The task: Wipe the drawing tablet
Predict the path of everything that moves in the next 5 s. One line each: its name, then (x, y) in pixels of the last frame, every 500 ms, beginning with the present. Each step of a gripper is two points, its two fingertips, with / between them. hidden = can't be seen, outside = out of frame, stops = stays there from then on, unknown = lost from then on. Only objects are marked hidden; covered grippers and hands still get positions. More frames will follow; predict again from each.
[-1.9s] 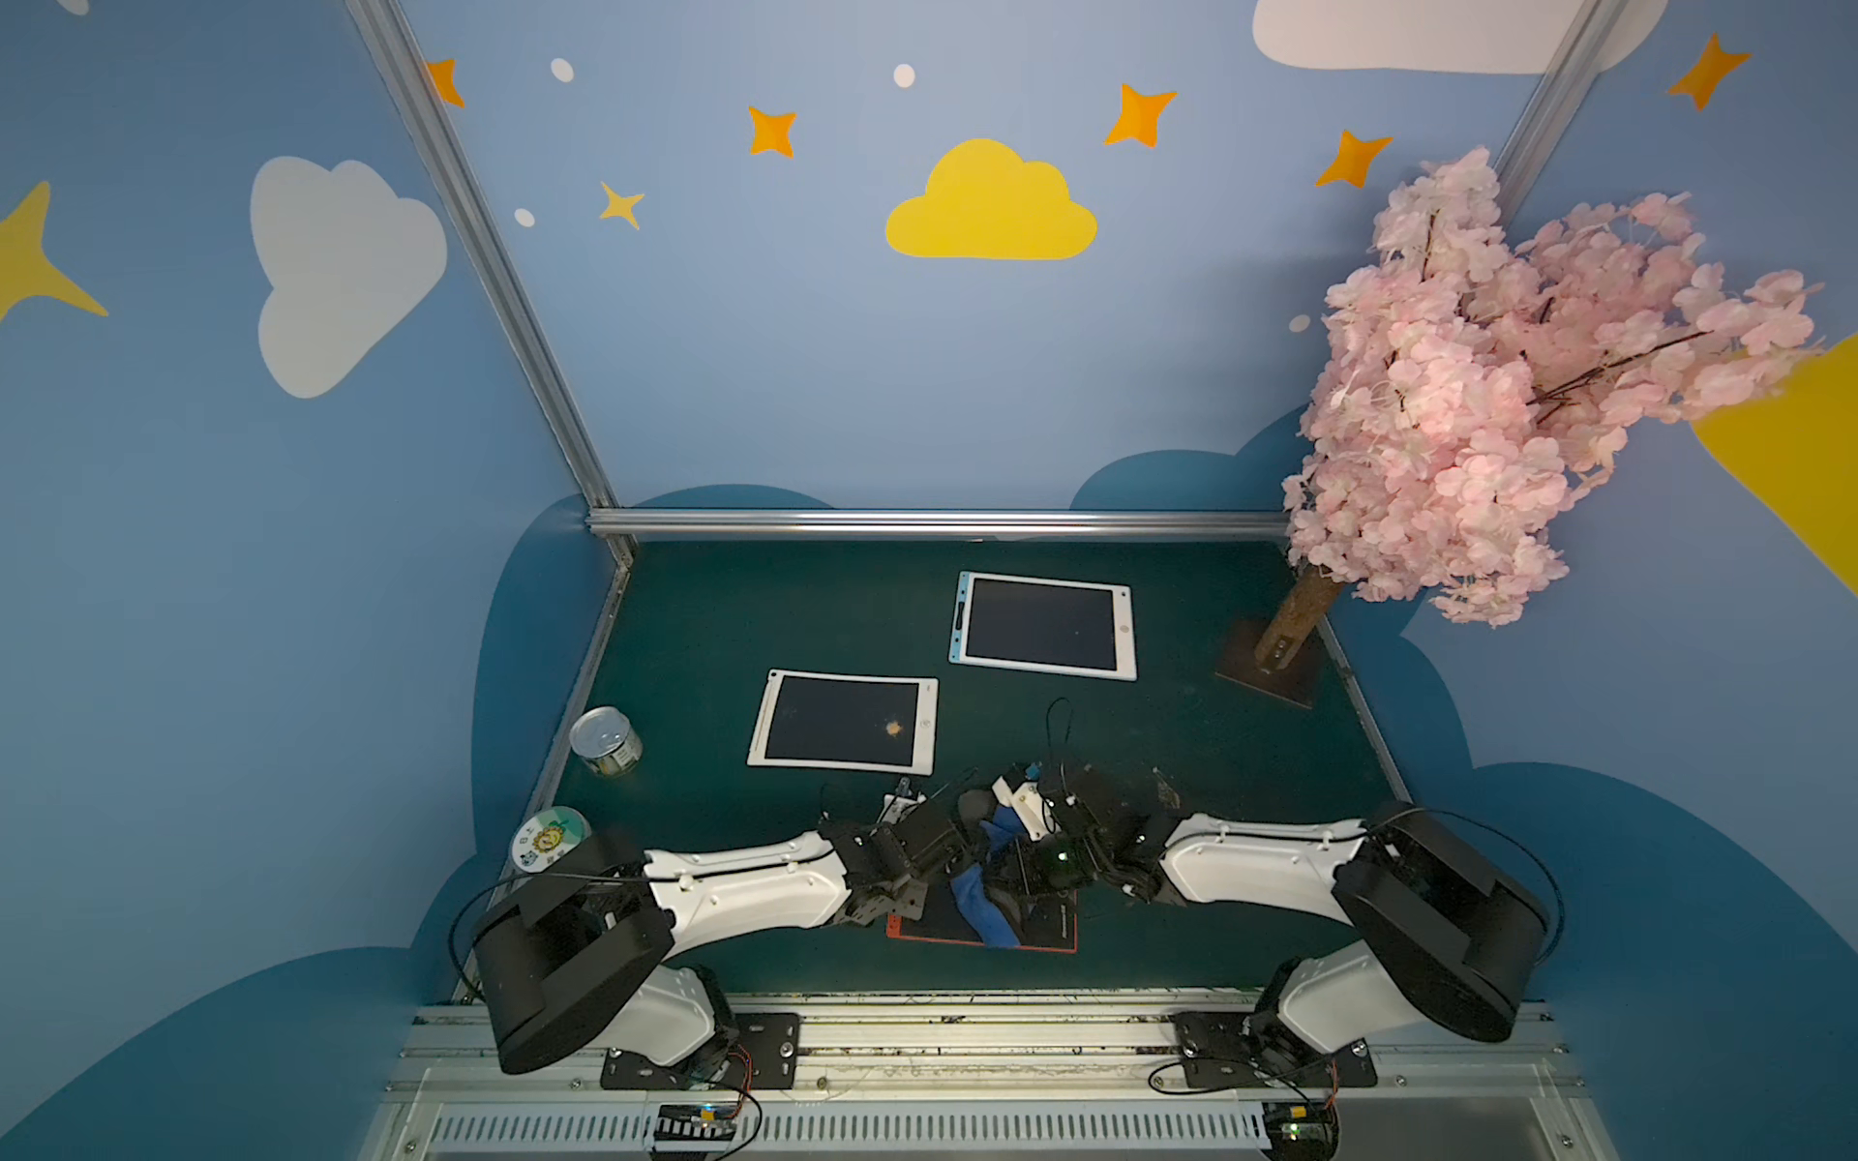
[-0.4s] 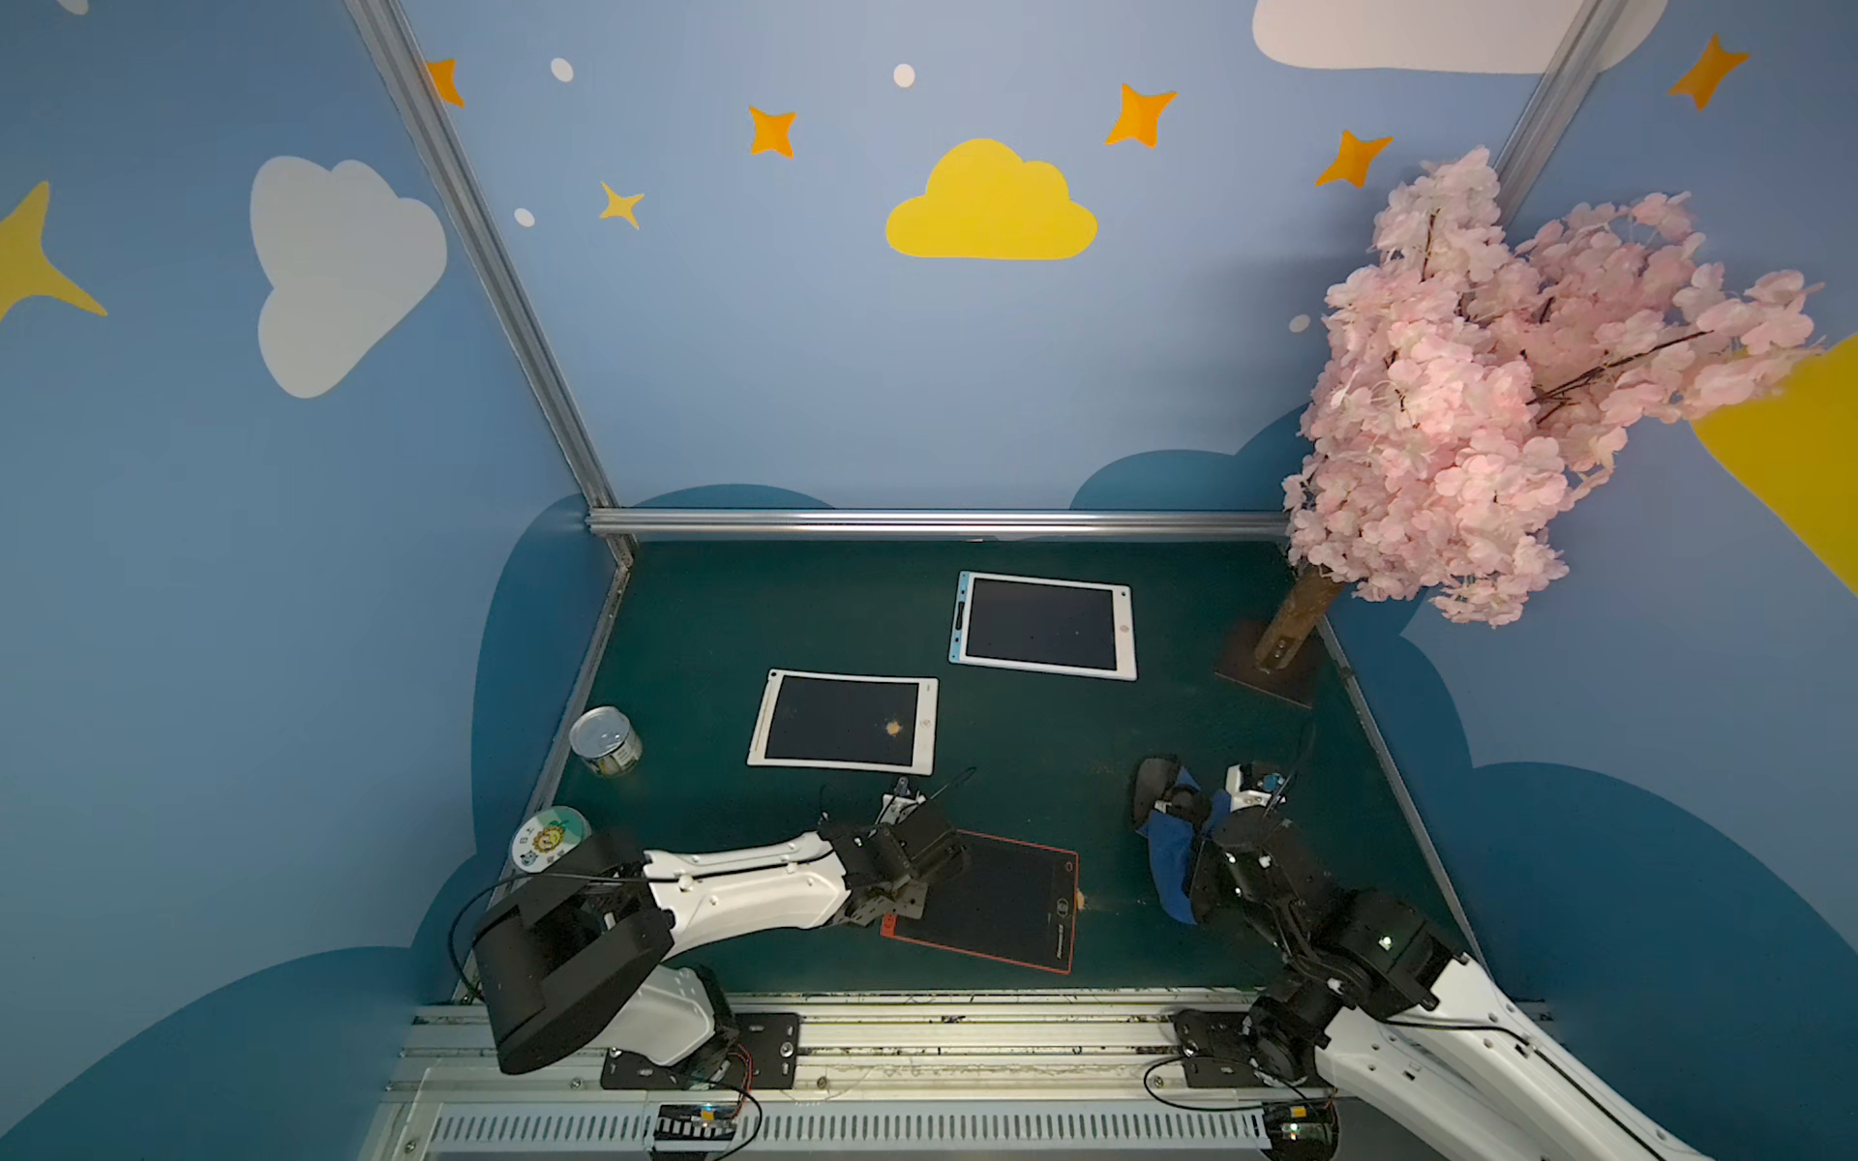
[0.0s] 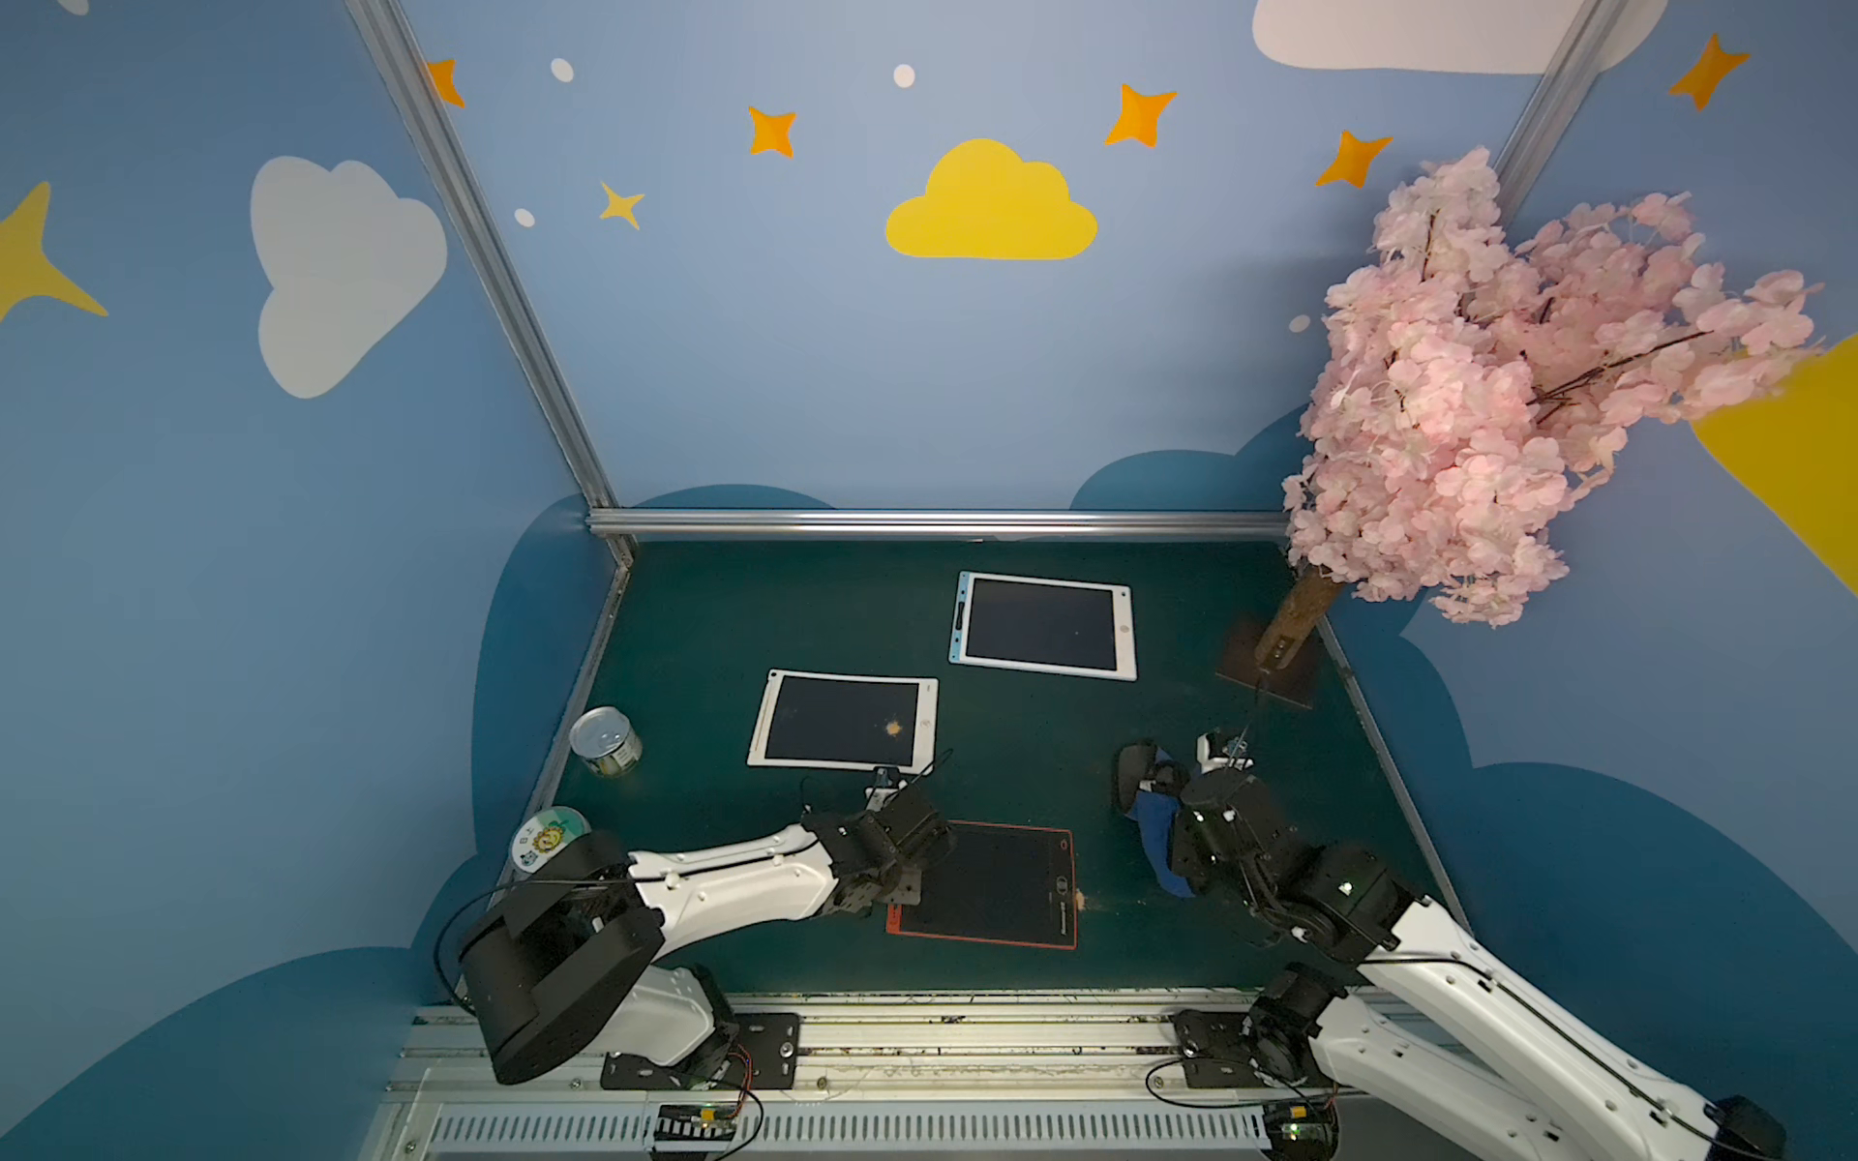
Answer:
blue and grey cloth: (1158, 816) (1138, 772) (1208, 758) (1146, 750) (1143, 721) (1129, 703) (1116, 707) stops
left gripper: (894, 903)/(909, 894) (891, 885)/(906, 877) (929, 842)/(941, 830) (1077, 747)/(1079, 728) (1095, 737)/(1095, 717) (1078, 711)/(1080, 689) (1100, 693)/(1099, 679) (1122, 686)/(1119, 674) stops
right gripper: (1173, 821)/(1182, 807) (1150, 784)/(1158, 769) (1211, 778)/(1219, 763) (1157, 763)/(1163, 745) (1155, 723)/(1160, 708) (1150, 698)/(1156, 683) (1138, 705)/(1143, 689) (1125, 716)/(1128, 696) (1129, 717)/(1135, 698) (1143, 720)/(1152, 701) (1132, 735)/(1143, 713)

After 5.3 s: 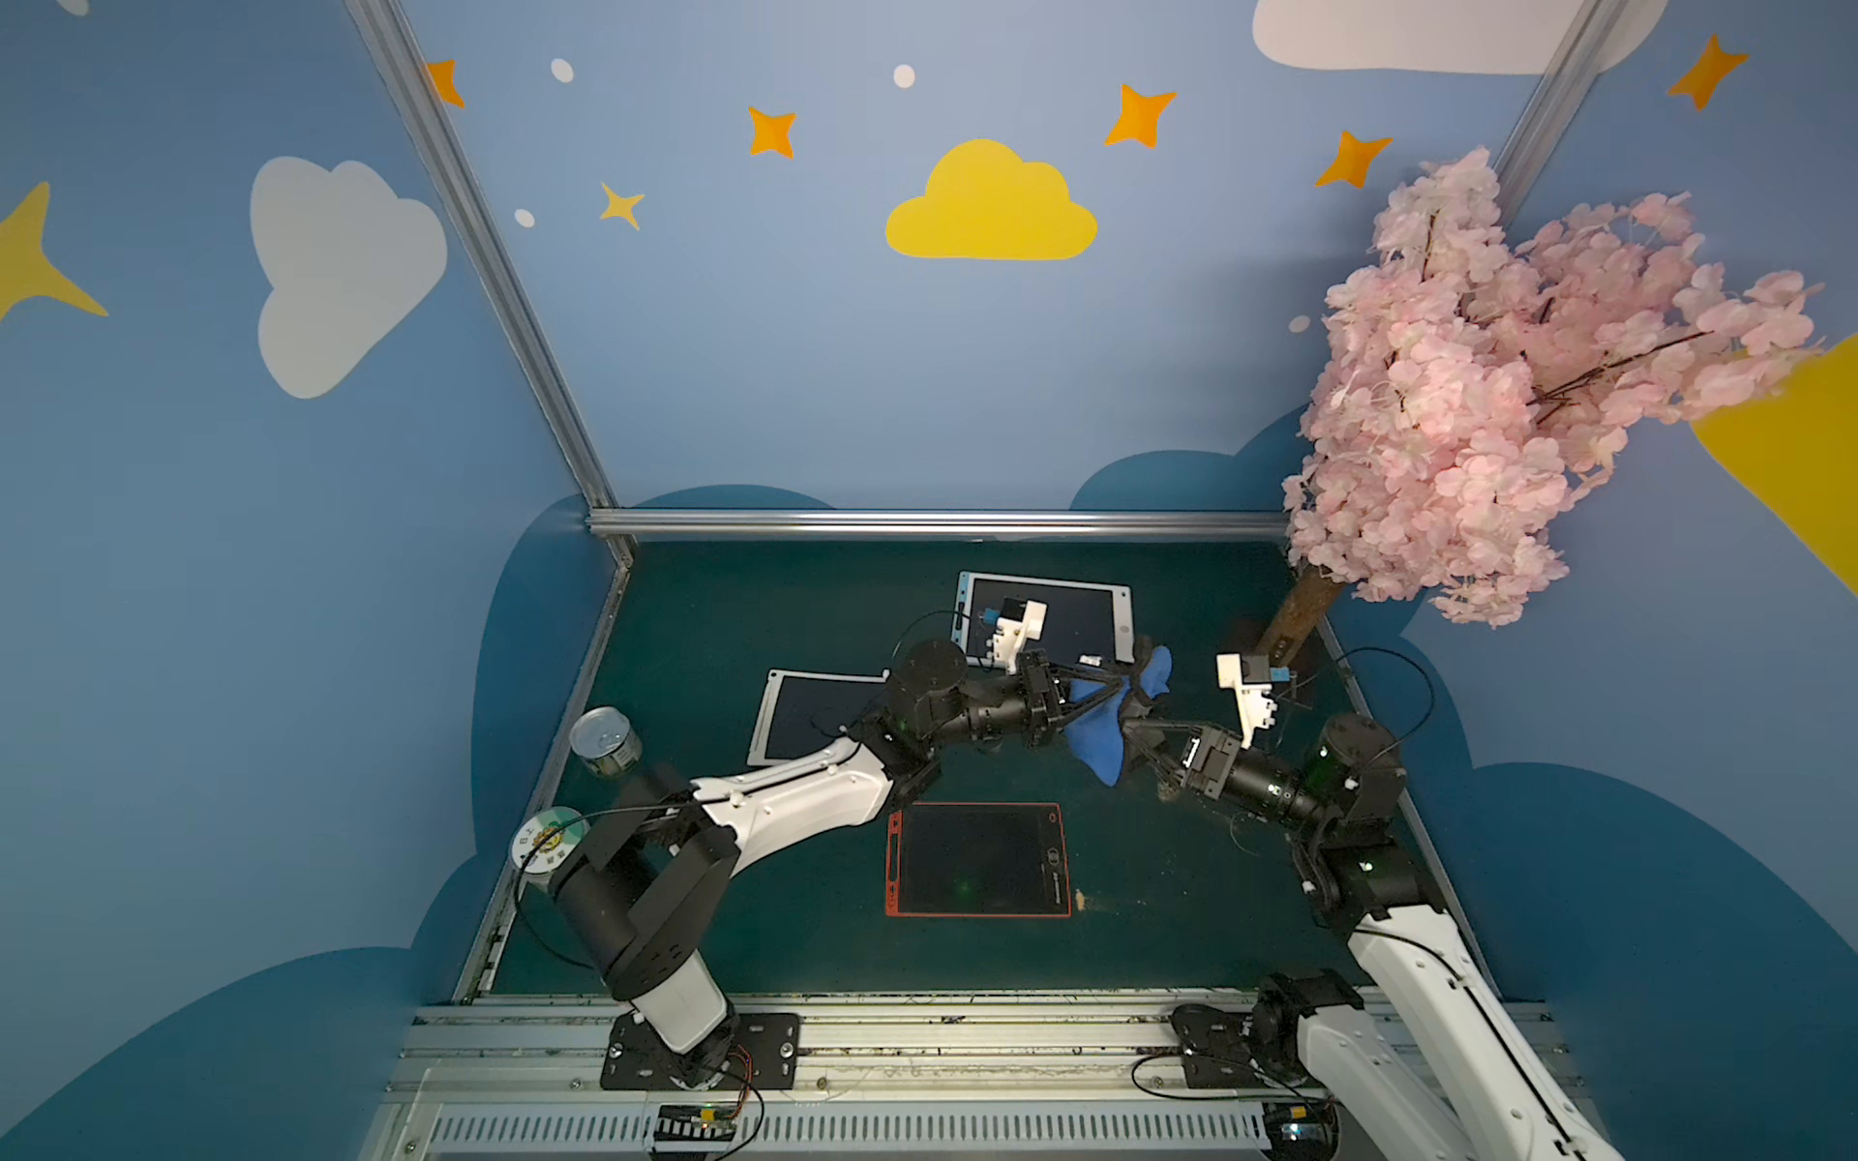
blue and grey cloth: (1115, 717) (1115, 711) (1112, 714) (1117, 719) (1116, 734) (1118, 750) (1127, 750) (1065, 827) (1025, 858) (1005, 873) (1023, 866)
left gripper: (1126, 682)/(1124, 673) (1121, 676)/(1118, 668) (1115, 679)/(1112, 670) (1112, 684)/(1110, 675) (1116, 702)/(1114, 687) (1109, 719)/(1109, 697) (1017, 711)/(1019, 698) (918, 842)/(930, 834) (887, 889)/(902, 884) stops
right gripper: (1126, 743)/(1138, 720) (1129, 737)/(1141, 717) (1126, 737)/(1138, 717) (1120, 769)/(1133, 751) (1111, 769)/(1122, 750) (1106, 756)/(1113, 736) (1118, 758)/(1127, 741) (1058, 845)/(1069, 834) (1017, 868)/(1030, 861) stops

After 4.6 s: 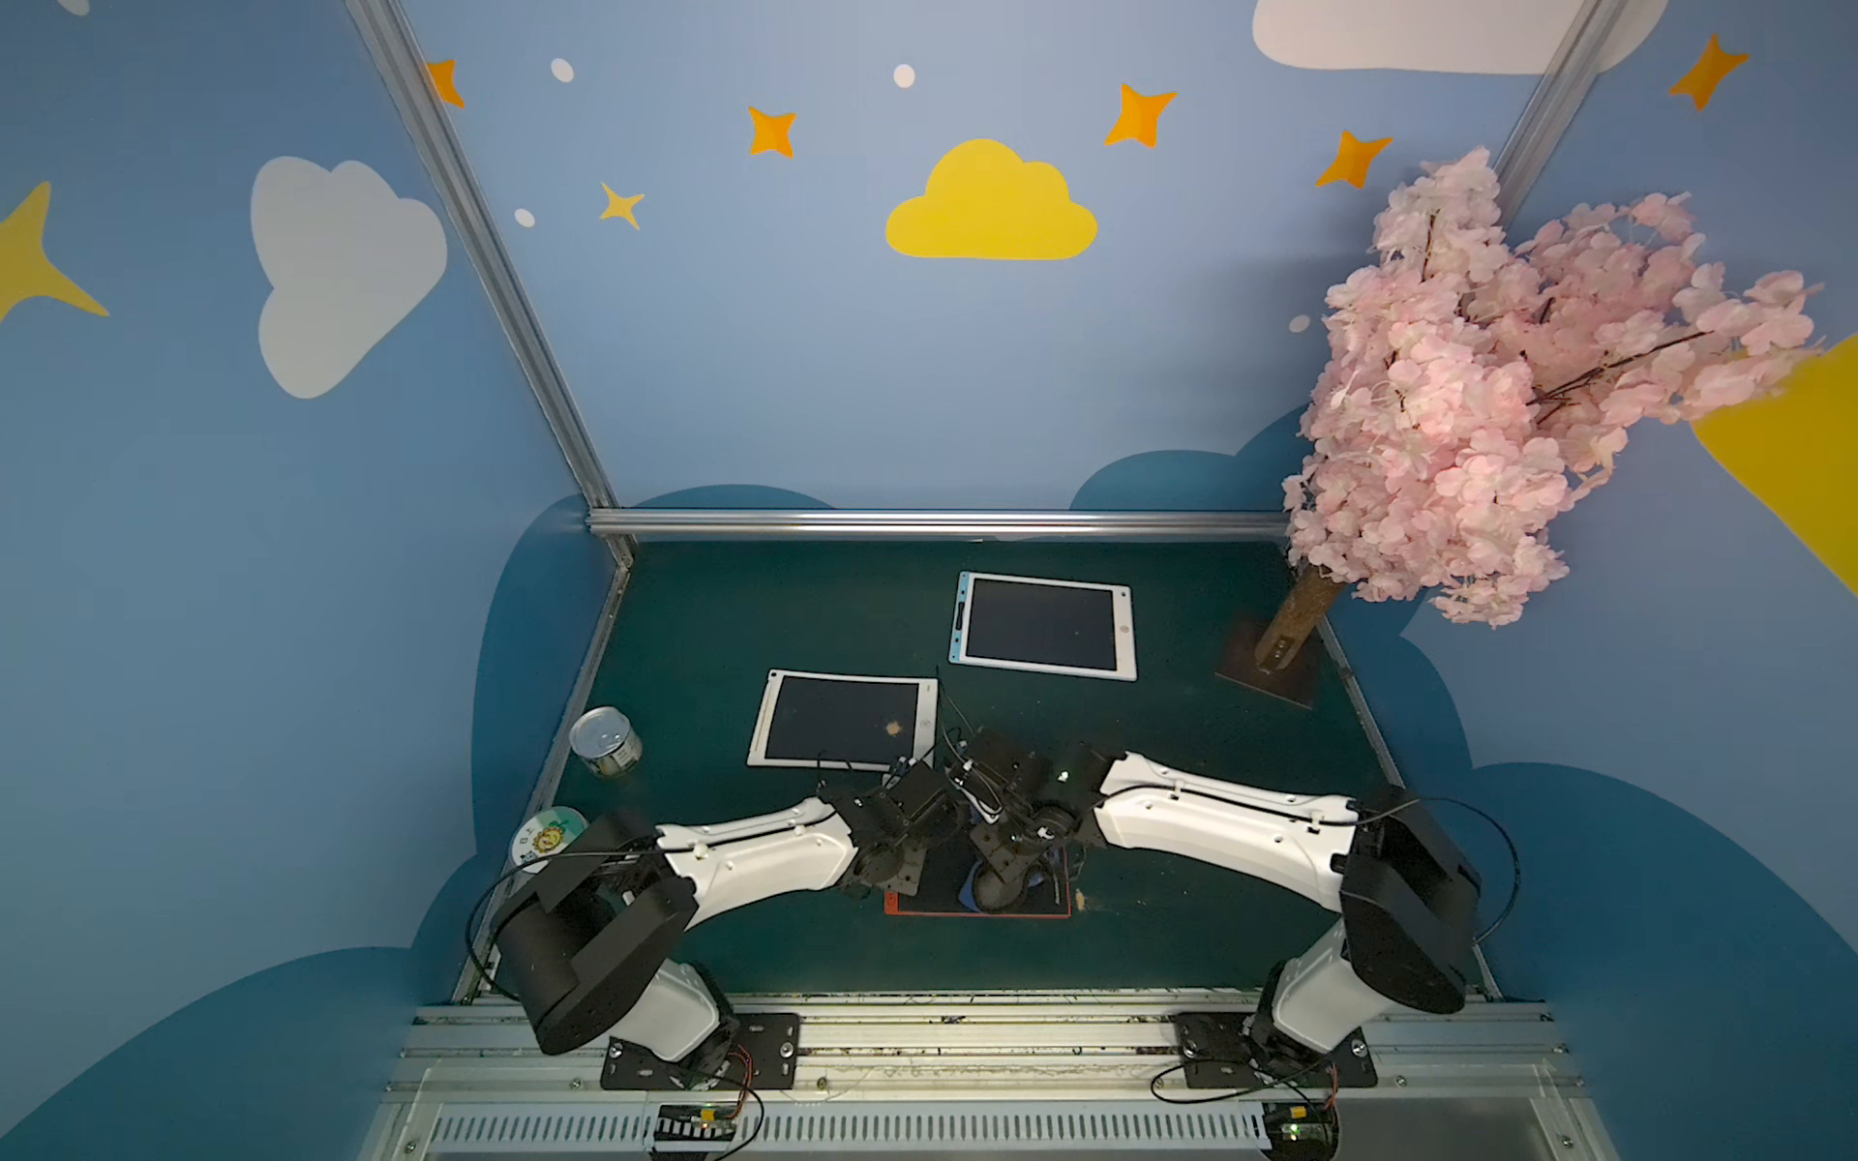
blue and grey cloth: (1002, 877) (1031, 862) (1055, 862) (1065, 882) (1068, 894) (1073, 873) (1078, 852) (1114, 851) (1193, 803) (1295, 789) (1300, 757)
right gripper: (996, 879)/(1010, 874) (1019, 877)/(1034, 871) (1036, 879)/(1050, 873) (1045, 900)/(1060, 893) (1049, 912)/(1063, 903) (1051, 890)/(1066, 883) (1053, 869)/(1068, 863) (1089, 861)/(1104, 855) (1172, 801)/(1186, 793) (1273, 776)/(1287, 770) (1270, 742)/(1285, 734)

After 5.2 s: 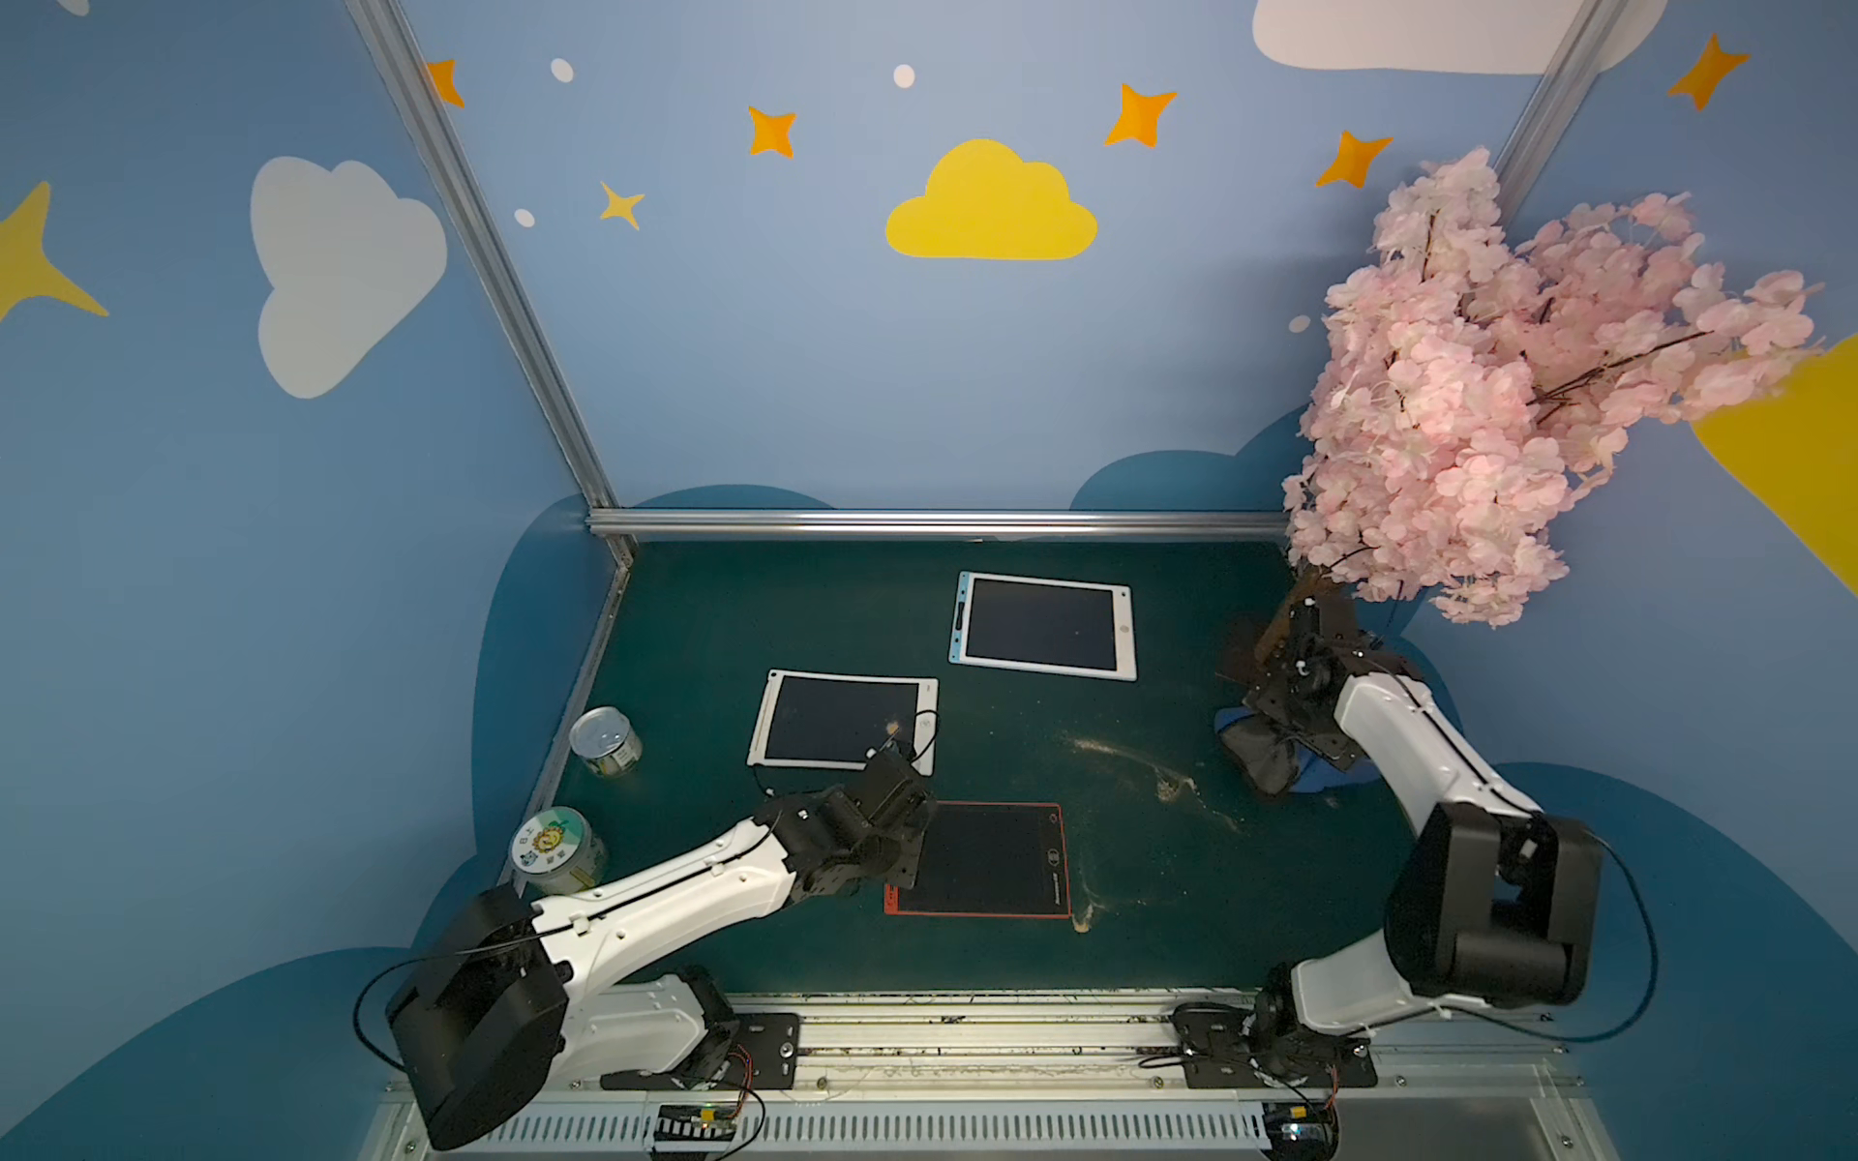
blue and grey cloth: (1292, 743) (1260, 784) stops
left gripper: (894, 885)/(909, 879) (893, 879)/(903, 869) (883, 875)/(886, 855) (886, 868)/(889, 847) (891, 865)/(894, 845) stops
right gripper: (1260, 729)/(1274, 720) (1280, 787)/(1282, 756) (1119, 781)/(1117, 754) (1072, 840)/(1072, 809) (1058, 831)/(1058, 802) (1057, 828)/(1057, 804) (1057, 824)/(1057, 806) (1056, 818)/(1056, 804) (1055, 818)/(1055, 806) (1057, 824)/(1057, 812) (1059, 835)/(1059, 824)

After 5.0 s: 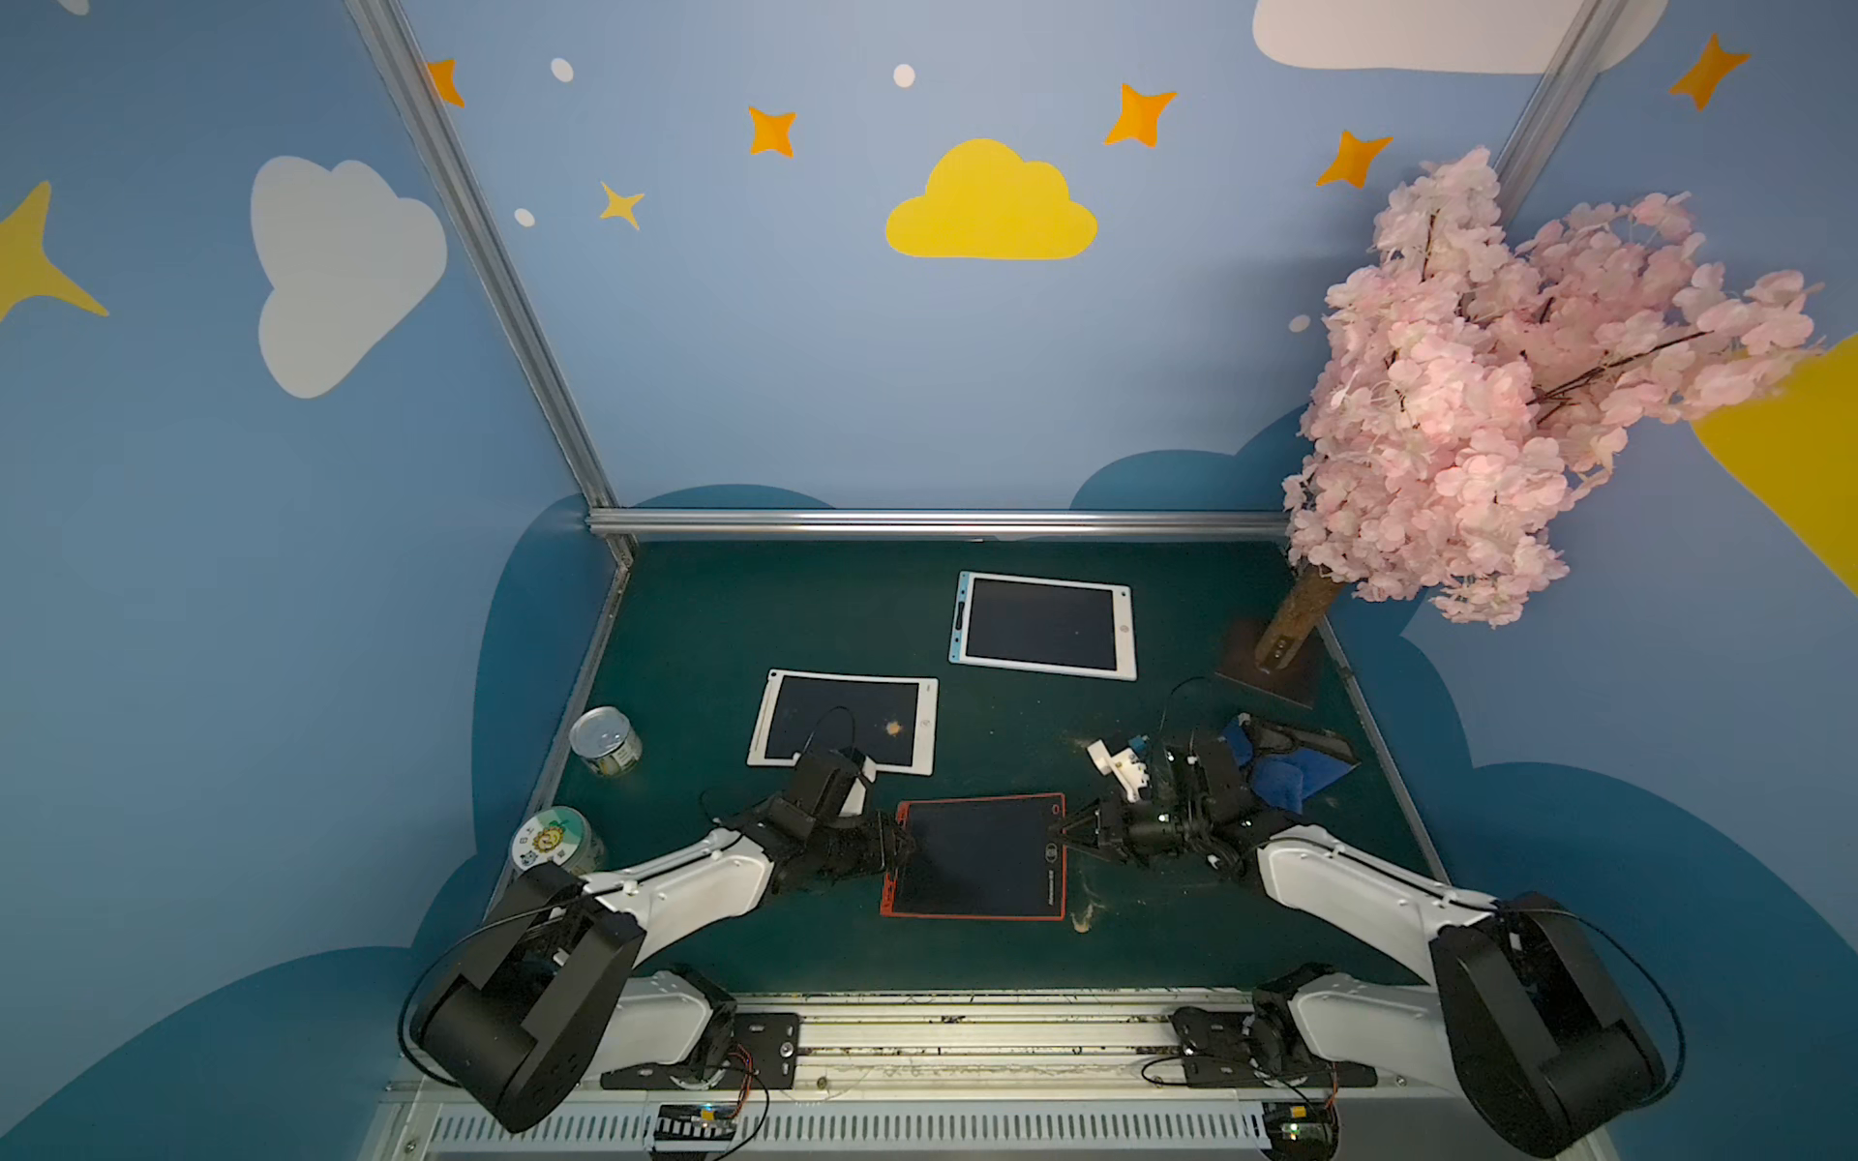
red-framed drawing tablet: (975, 859) (997, 831) (1018, 804) (1026, 810) (1021, 808) (1016, 805) (1010, 807) (1011, 809) (1025, 802) (1010, 790) (993, 801)
left gripper: (903, 859)/(906, 842) (938, 876)/(927, 871) (974, 893)/(948, 900) (1104, 913)/(1052, 921) (1117, 885)/(1089, 892) (1091, 845)/(1064, 864) (1088, 844)/(1059, 861) (1069, 833)/(1033, 852) (1002, 810)/(937, 842) (1004, 871)/(946, 885) (1019, 862)/(972, 871)
right gripper: (1060, 836)/(1060, 824) (1081, 816)/(1082, 805) (1102, 796)/(1105, 785) (1110, 801)/(1113, 789) (1106, 799)/(1109, 788) (1104, 796)/(1106, 785) (1097, 798)/(1100, 787) (1098, 798)/(1101, 787) (1109, 796)/(1112, 785) (1095, 787)/(1097, 775) (1077, 795)/(1080, 784)

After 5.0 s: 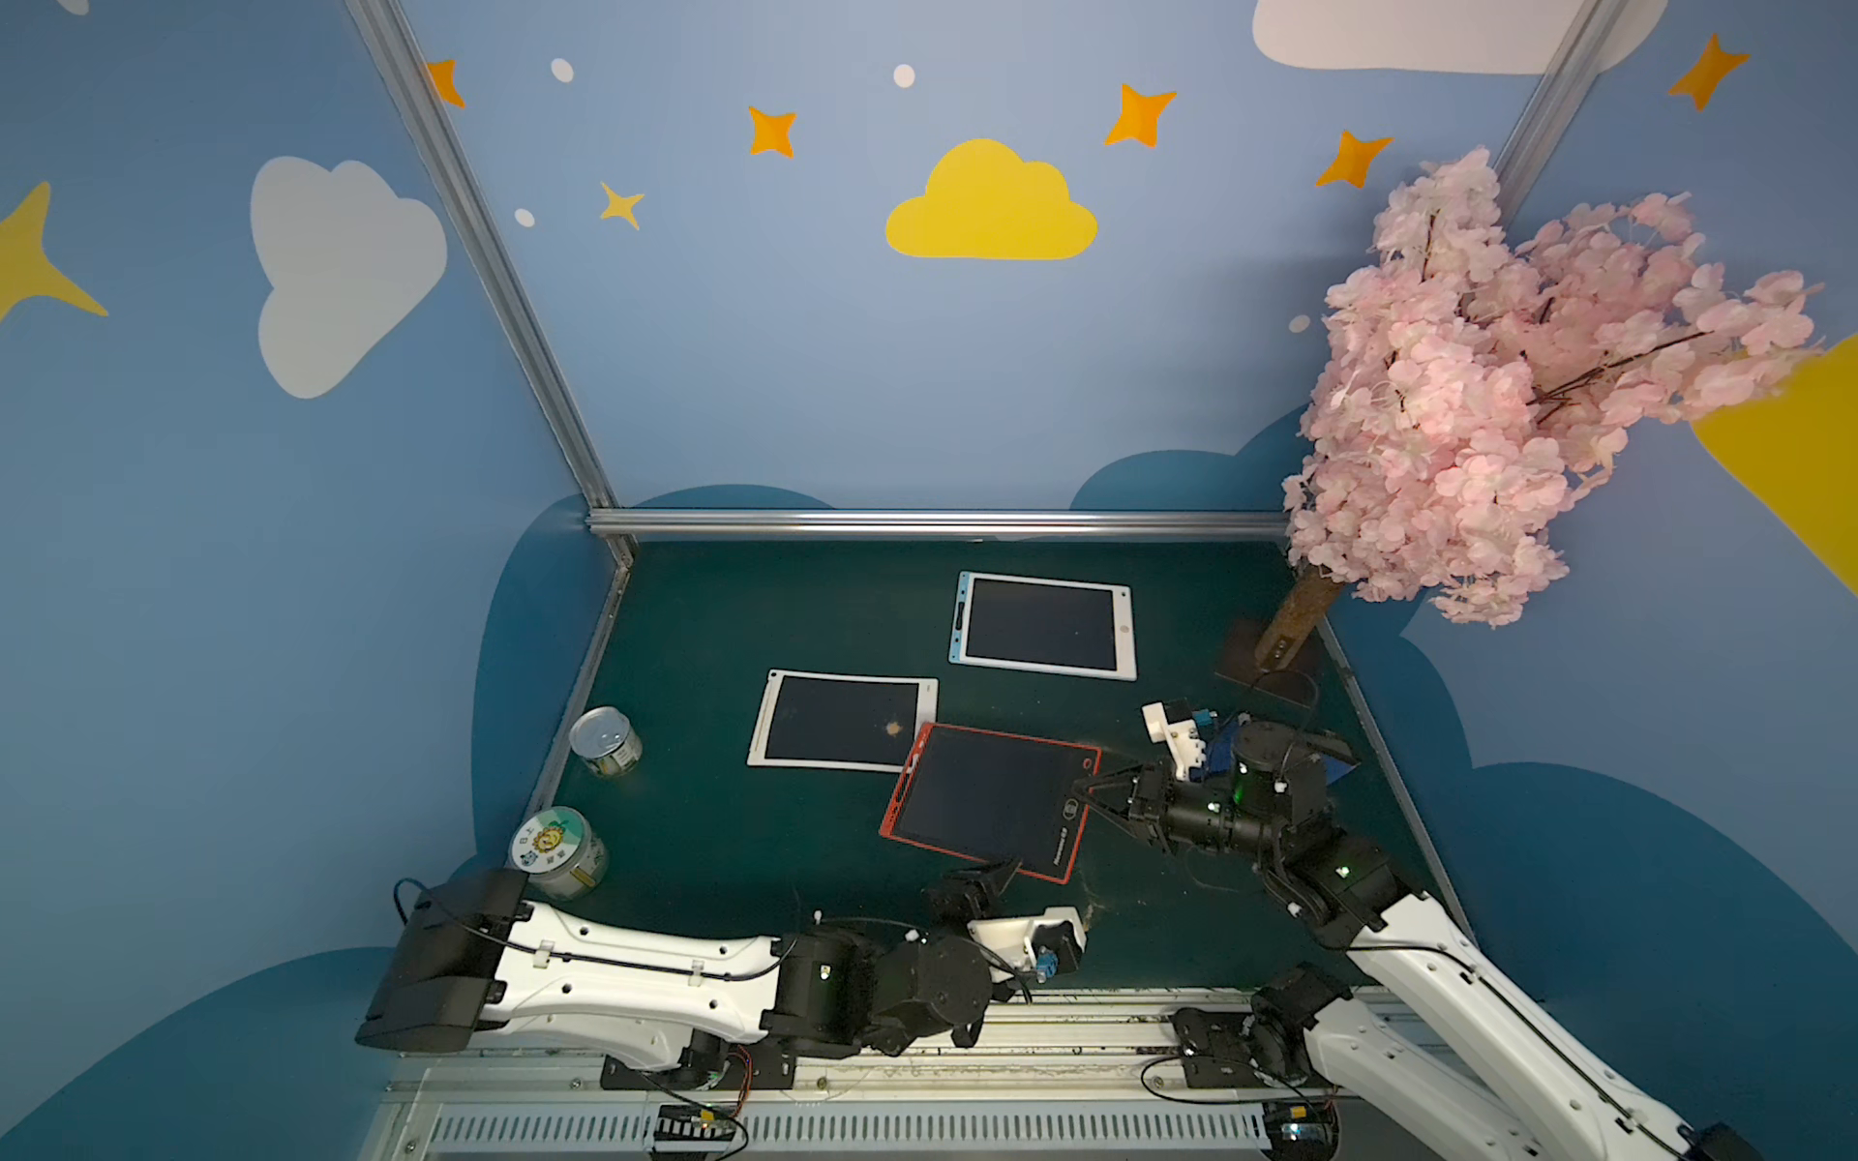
red-framed drawing tablet: (993, 801) (981, 815) (975, 822) (971, 825) (967, 829) (967, 845) (957, 850) (957, 842) (983, 821) stops
blue and grey cloth: (1260, 784) (1260, 784) (1260, 784) (1260, 784) (1260, 784) (1260, 784) (1260, 784) (1260, 784) (1260, 784) (1258, 768) (1241, 740)
left gripper: (1019, 862)/(972, 871) (1017, 857)/(975, 868) (1020, 863)/(979, 873) (1022, 870)/(982, 878) (1022, 874)/(984, 883) (1022, 880)/(986, 887) (987, 859)/(959, 862) (959, 814)/(940, 812) (977, 759)/(961, 752) (982, 739)/(968, 730) (979, 739)/(964, 730)
right gripper: (1077, 795)/(1080, 784) (1067, 807)/(1070, 796) (1060, 813)/(1063, 802) (1057, 818)/(1060, 806) (1057, 822)/(1060, 811) (1061, 838)/(1063, 826) (1113, 808)/(1121, 792) (1190, 772)/(1200, 749) (1255, 772)/(1262, 743) (1265, 741)/(1274, 721) (1239, 712)/(1251, 701)

